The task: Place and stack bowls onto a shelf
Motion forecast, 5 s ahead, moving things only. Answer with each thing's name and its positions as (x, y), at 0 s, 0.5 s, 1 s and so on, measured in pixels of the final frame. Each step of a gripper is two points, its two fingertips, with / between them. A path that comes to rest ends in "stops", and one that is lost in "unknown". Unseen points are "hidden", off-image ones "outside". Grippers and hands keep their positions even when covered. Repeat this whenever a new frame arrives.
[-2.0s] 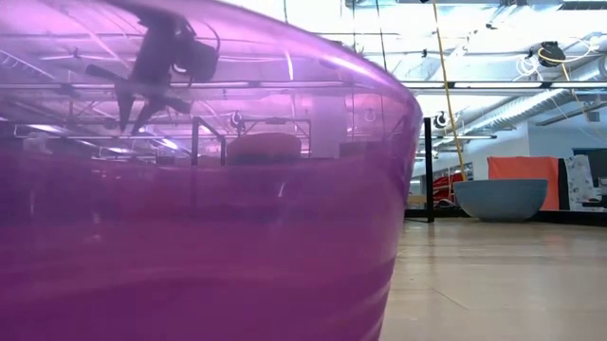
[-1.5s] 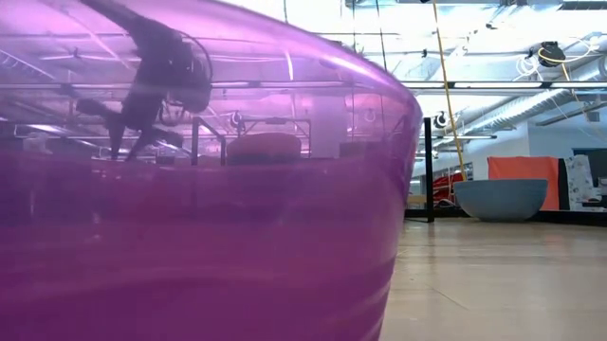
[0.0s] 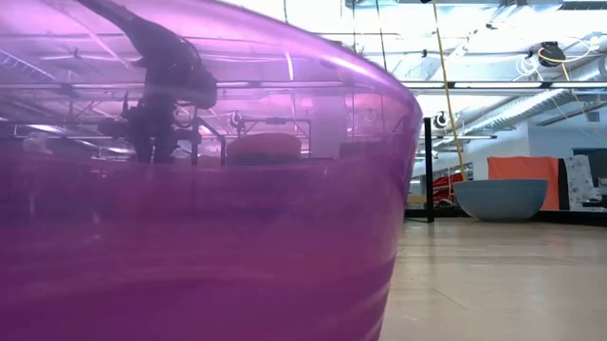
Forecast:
orange bowl: hidden hidden hidden hidden hidden hidden hidden hidden hidden (133, 99) (157, 66)
robot's left gripper: (145, 176)/(153, 176) (136, 175)/(146, 176) (135, 174)/(141, 177) (123, 178)/(125, 181) (108, 183)/(108, 186) (125, 178)/(123, 181) (129, 184)/(127, 186) (124, 192)/(122, 194) (126, 194)/(126, 195) (139, 139)/(139, 139) (171, 54)/(171, 55)
robot's right gripper: (421, 12)/(419, 9) (421, 12)/(419, 9) (421, 12)/(419, 9) (421, 11)/(419, 9) (419, 13)/(417, 11) (408, 20)/(406, 17) stops

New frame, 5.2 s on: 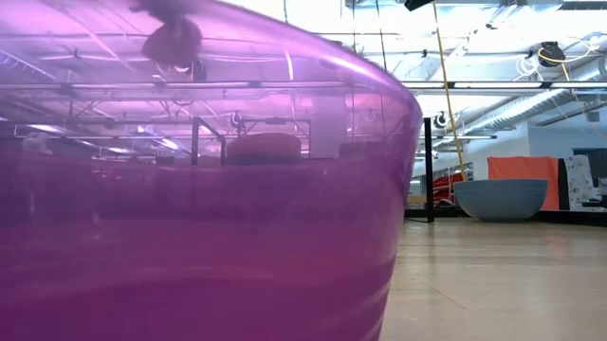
orange bowl: (173, 44) (243, 40) (267, 97) (264, 116) (259, 127) (255, 138) (252, 141) stops
robot's left gripper: (188, 36)/(189, 36) (250, 32)/(250, 32) (274, 86)/(274, 86) (270, 106)/(270, 106) (262, 127)/(263, 126) (263, 137)/(264, 136) (253, 105)/(254, 104) (233, 46)/(235, 45) (216, 18)/(218, 16) stops
robot's right gripper: (408, 19)/(406, 17) (409, 18)/(408, 15) (410, 19)/(408, 16) (411, 20)/(409, 17) (411, 20)/(409, 18) (411, 20)/(409, 18) (411, 20)/(410, 18) (425, 47)/(425, 45) (460, 110)/(462, 108) (483, 130)/(485, 132) (507, 174)/(508, 174)

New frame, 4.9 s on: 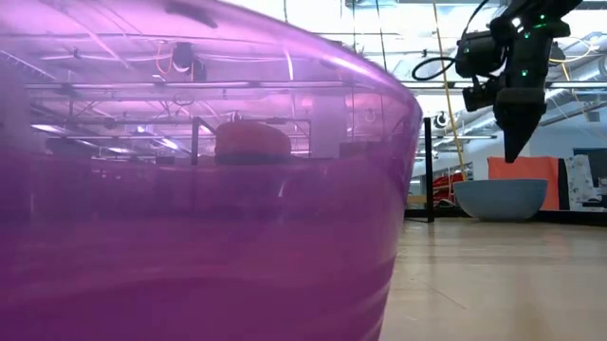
blue-gray bowl: (500, 199) (500, 199) (500, 199) (494, 180) (479, 137) (427, 79) (345, 74) (287, 86) (273, 107) (264, 120) (260, 126)
robot's left gripper: (217, 19)/(219, 17) (217, 19)/(219, 17) (217, 19)/(219, 17) (217, 19)/(219, 17) (217, 19)/(219, 17) (217, 19)/(218, 17) (216, 19)/(218, 17) (215, 20)/(216, 18) (208, 27)/(210, 26) (205, 29)/(207, 27) (203, 30)/(205, 28)
robot's right gripper: (507, 171)/(507, 172) (505, 182)/(506, 183) (495, 203)/(495, 204) (498, 204)/(498, 204) (483, 144)/(483, 144) (431, 86)/(431, 86) (344, 74)/(344, 74) (296, 97)/(296, 97) (280, 120)/(280, 120) (277, 132)/(277, 132) (273, 128)/(271, 127)

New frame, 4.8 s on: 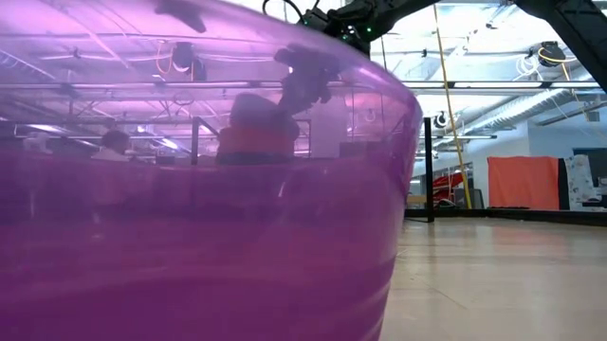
blue-gray bowl: (263, 120) (257, 133) (259, 139) stops
robot's left gripper: (203, 30)/(205, 28) (203, 30)/(205, 28) (193, 33)/(195, 32) (195, 20)/(195, 17) (160, 60)/(160, 57) (188, 28)/(188, 23) (150, 45)/(153, 24) (140, 63)/(139, 29) (130, 124)/(126, 93) (129, 165)/(122, 130) (122, 215)/(109, 181)
robot's right gripper: (275, 129)/(274, 129) (273, 126)/(271, 124) (280, 95)/(278, 91) (324, 32)/(324, 28) outside outside outside stops

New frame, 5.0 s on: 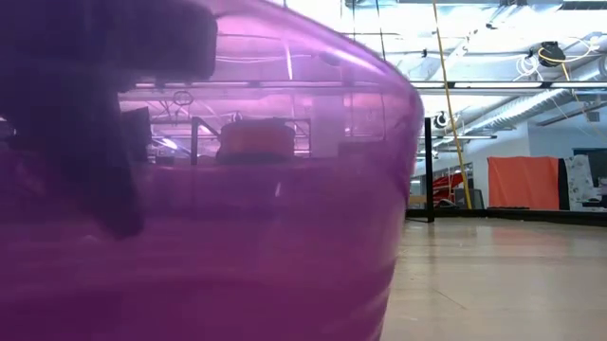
translucent purple bowl: (188, 180) (166, 118) (307, 99) (354, 59) (350, 70) (359, 115) (356, 134) (352, 152) (353, 162) (354, 166) (354, 168)
robot's left gripper: (124, 216)/(110, 183) (163, 216)/(162, 213) (289, 141)/(290, 140) (340, 69)/(340, 69) (336, 75)/(336, 75) (350, 121)/(350, 121) (344, 132)/(345, 132) (341, 155)/(341, 155) (341, 160)/(341, 160) (339, 162)/(344, 160) (348, 141)/(353, 139)

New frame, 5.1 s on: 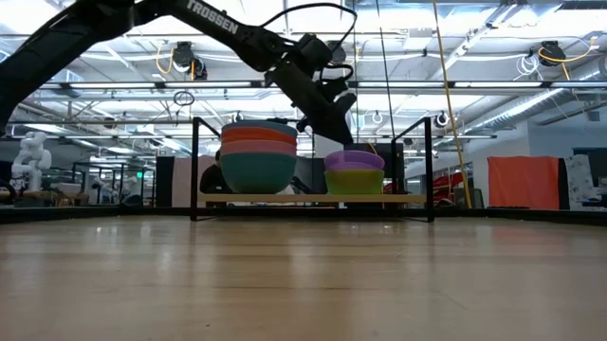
robot's left gripper: (349, 142)/(353, 141) (352, 140)/(352, 140) (354, 155)/(354, 155) (340, 80)/(340, 79) (275, 64)/(275, 64) (245, 37)/(245, 35) (234, 28)/(234, 27) (235, 28)/(234, 27) (234, 28)/(234, 27) (234, 28)/(234, 27) (230, 17)/(229, 16)
robot's right gripper: outside outside outside outside outside (510, 1)/(494, 14) outside outside outside outside outside

